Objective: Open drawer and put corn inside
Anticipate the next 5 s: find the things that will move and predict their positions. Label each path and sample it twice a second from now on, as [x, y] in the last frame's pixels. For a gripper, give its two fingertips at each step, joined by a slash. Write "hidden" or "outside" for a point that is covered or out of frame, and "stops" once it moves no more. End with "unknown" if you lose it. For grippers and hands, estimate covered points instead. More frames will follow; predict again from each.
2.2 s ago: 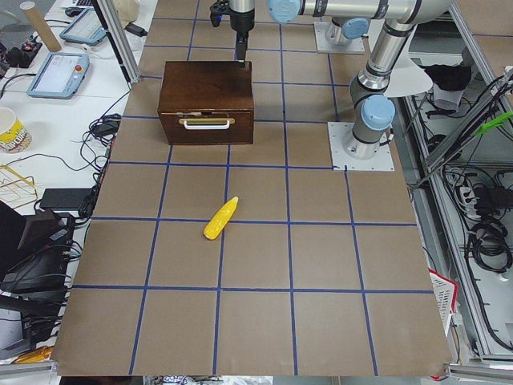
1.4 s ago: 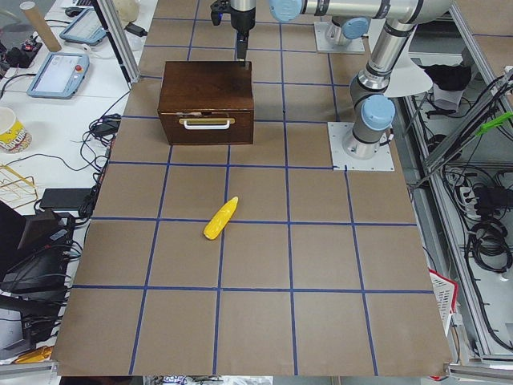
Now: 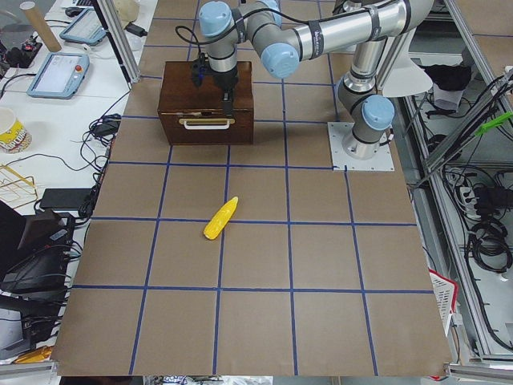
robot's left gripper: [231, 117]/[233, 97] [224, 133]/[224, 111] [216, 141]/[216, 119] [213, 144]/[213, 122] [212, 145]/[213, 123] [211, 146]/[212, 124] stops

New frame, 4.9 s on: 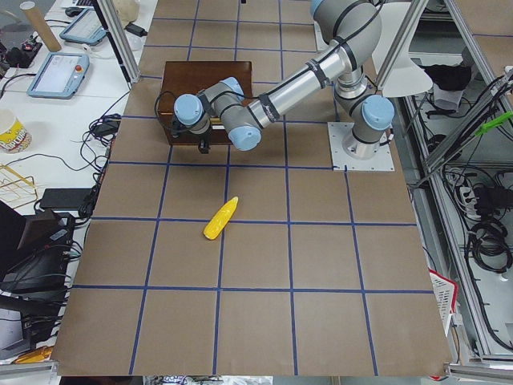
wooden drawer with white handle: [206, 121] [206, 122] [206, 123] [206, 125] [207, 127] [207, 129] [207, 132] stops
robot's left gripper: [208, 148]/[209, 126] [207, 149]/[208, 128] [208, 154]/[209, 132] [208, 157]/[209, 135] [208, 162]/[210, 140] [208, 166]/[209, 145] [209, 171]/[210, 149] [210, 174]/[210, 151] stops

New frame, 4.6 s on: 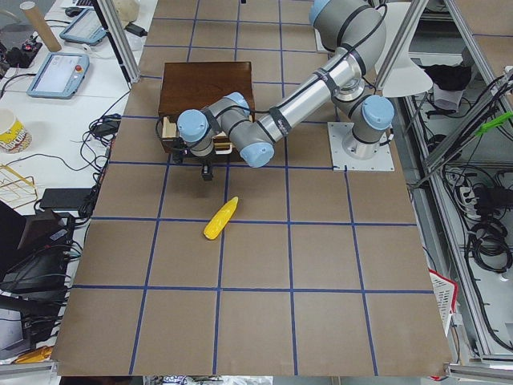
robot's left gripper: [211, 176]/[210, 154] [211, 176]/[210, 154] [209, 171]/[209, 149] [208, 166]/[208, 143] [214, 189]/[212, 166] [214, 213]/[211, 190] [218, 226]/[214, 204] [220, 231]/[216, 208] [219, 233]/[215, 212] [216, 229]/[215, 219] [215, 227]/[214, 221]

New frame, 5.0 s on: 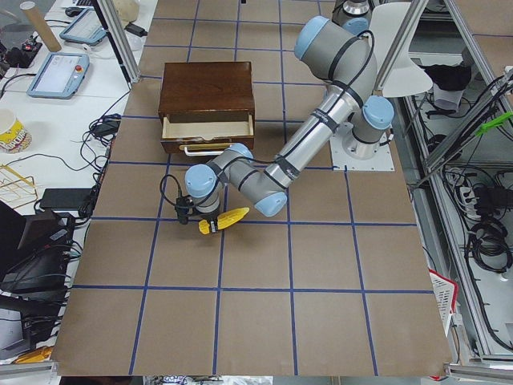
yellow corn cob: [223, 221] [216, 188] [209, 156] [209, 140] [208, 124] [210, 121] [211, 125] [209, 131] stops
robot's left gripper: [215, 227]/[214, 221] [207, 204]/[206, 198] [197, 157]/[198, 152] [195, 125]/[198, 120] [196, 120]/[198, 115] [200, 124]/[202, 119] [201, 126]/[202, 122] [198, 129]/[203, 113] [198, 122]/[203, 104] [202, 96]/[206, 80] [217, 70]/[219, 54]

